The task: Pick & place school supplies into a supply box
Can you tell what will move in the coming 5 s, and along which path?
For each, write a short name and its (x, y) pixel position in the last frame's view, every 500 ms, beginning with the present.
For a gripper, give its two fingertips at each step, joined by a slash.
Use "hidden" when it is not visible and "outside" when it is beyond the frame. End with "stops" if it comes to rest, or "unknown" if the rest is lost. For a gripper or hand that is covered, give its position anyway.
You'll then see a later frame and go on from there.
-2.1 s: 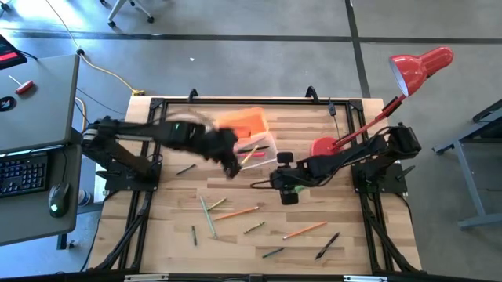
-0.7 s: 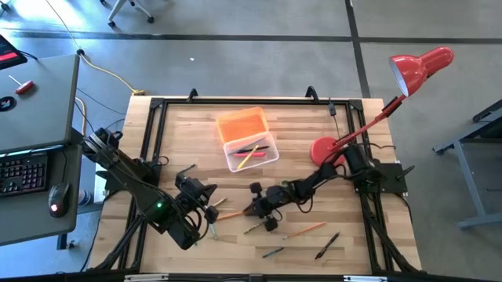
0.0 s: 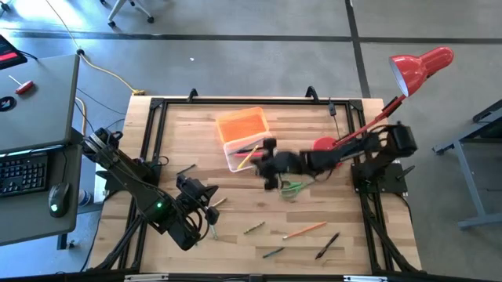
orange pencil: (246, 162) (247, 156) (249, 150) stops
robot's left gripper: (218, 186)/(218, 187) (218, 186)/(219, 188) (220, 197)/(221, 198) (226, 237)/(227, 238) (198, 209)/(200, 210) (198, 200)/(202, 200) (198, 197)/(205, 197) (198, 200)/(205, 199) (202, 196)/(204, 196) (197, 183)/(200, 183) (195, 185)/(202, 185)
robot's right gripper: (251, 159)/(251, 159) (262, 146)/(262, 146) (258, 145)/(258, 141) stops

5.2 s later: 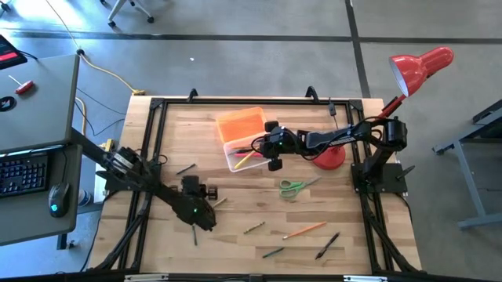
teal pencil: hidden (198, 202) (199, 201) hidden (251, 143) hidden (250, 154) (250, 154) (250, 154) hidden (250, 154)
robot's left gripper: (195, 187)/(200, 187) (193, 185)/(199, 187) (197, 185)/(198, 186) (214, 174)/(214, 174) (256, 147)/(257, 147) (266, 142)/(267, 143) (267, 139)/(270, 145) (280, 130)/(284, 138) (277, 119)/(281, 129) (269, 133)/(274, 144) (257, 147)/(263, 159)
robot's right gripper: (258, 148)/(257, 142) (257, 148)/(257, 143) (256, 152)/(256, 146) (264, 161)/(264, 155) (280, 198)/(278, 192) (284, 202)/(282, 197) (285, 202)/(283, 196) (283, 216)/(280, 210) (297, 233)/(294, 227) (302, 236)/(300, 230) (299, 233)/(297, 227)

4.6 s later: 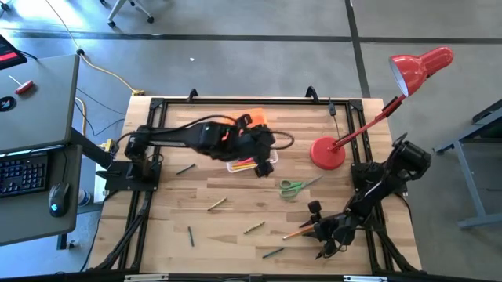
orange pencil: (304, 230) (304, 231) (294, 214) (276, 187) (255, 155) (253, 146) stops
black click pen: (327, 246) (324, 247) (321, 238) (320, 233) stops
robot's left gripper: (266, 136)/(271, 147) (254, 156)/(259, 169) (242, 178)/(247, 192) (240, 185)/(246, 199) (240, 185)/(246, 199) (240, 186)/(246, 201) stops
robot's right gripper: (303, 236)/(300, 230) (297, 233)/(296, 229) (292, 233)/(292, 233) (268, 183)/(268, 183) (241, 157)/(241, 157) (242, 143)/(242, 142) (242, 152)/(242, 148) (291, 184)/(291, 181) (323, 221)/(321, 218) (332, 233)/(330, 230) (328, 237)/(327, 234)

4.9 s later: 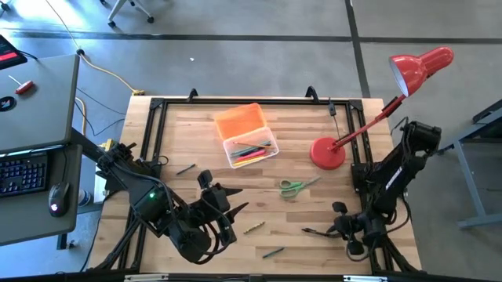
black click pen: (320, 233) (320, 237) (303, 214) (269, 170) (251, 151) (252, 148) stops
robot's left gripper: (243, 189)/(249, 203) (243, 189)/(249, 203) (243, 189)/(249, 203) (242, 189)/(248, 203) (243, 189)/(249, 203) (239, 186)/(246, 199) (212, 163)/(221, 171) (190, 158)/(197, 163) (203, 178)/(208, 183) (195, 169)/(200, 176) (187, 162)/(194, 168)
robot's right gripper: (329, 238)/(328, 235) (322, 233)/(322, 231) (304, 213)/(304, 213) (270, 169)/(270, 168) (255, 150)/(255, 149) (254, 150)/(254, 145) (261, 176)/(260, 169) (276, 206)/(274, 198) (280, 211)/(278, 203) stops

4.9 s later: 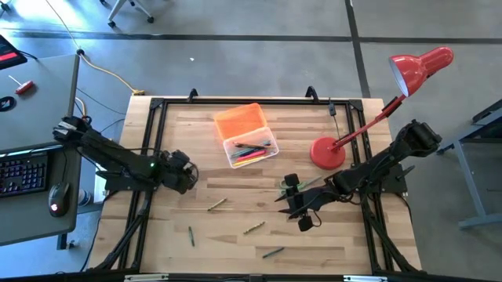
teal pencil: (251, 149) (251, 149) (251, 149) (251, 149) (251, 149) (251, 149) (251, 149) (251, 149) hidden hidden (260, 145)
yellow marker: (249, 161) (249, 161) (249, 161) (249, 161) (249, 161) (249, 161) (249, 161) (249, 161) (254, 159) (259, 157) (263, 155)
robot's left gripper: (187, 163)/(194, 169) (187, 162)/(194, 167) (188, 162)/(194, 166) (193, 162)/(194, 162) (195, 159)/(201, 161) (197, 163)/(201, 165) (196, 162)/(201, 164) (206, 164)/(208, 165) (248, 149)/(249, 150) (256, 143)/(258, 145) (269, 135)/(273, 139)
robot's right gripper: (278, 211)/(276, 203) (278, 211)/(276, 203) (278, 211)/(276, 203) (278, 211)/(276, 203) (278, 212)/(276, 204) (279, 212)/(276, 204) (279, 213)/(277, 205) (279, 212)/(277, 204) (279, 213)/(276, 205) (283, 221)/(280, 213) (284, 223)/(281, 215)

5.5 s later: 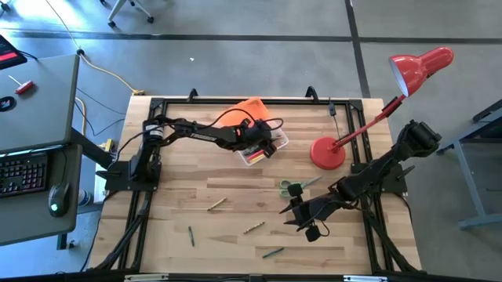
cream crayon: (254, 227) (254, 227) (254, 227) (254, 227) (254, 227) (254, 227) (255, 228) (254, 184) (257, 154) stops
robot's left gripper: (265, 131)/(270, 136) (263, 127)/(273, 134) (271, 135)/(278, 139) (275, 131)/(280, 137) (242, 145)/(249, 153) (234, 163)/(241, 173) (234, 163)/(240, 172) (234, 166)/(240, 175) (233, 165)/(239, 175) (232, 169)/(237, 178) (211, 199)/(218, 204)
robot's right gripper: (284, 223)/(281, 215) (285, 223)/(281, 215) (284, 223)/(281, 215) (284, 224)/(281, 216) (266, 234)/(262, 227) (255, 233)/(252, 226) (253, 227)/(253, 226) (249, 186)/(249, 185) (255, 150)/(255, 149) (257, 153)/(256, 149) (252, 168)/(251, 163)

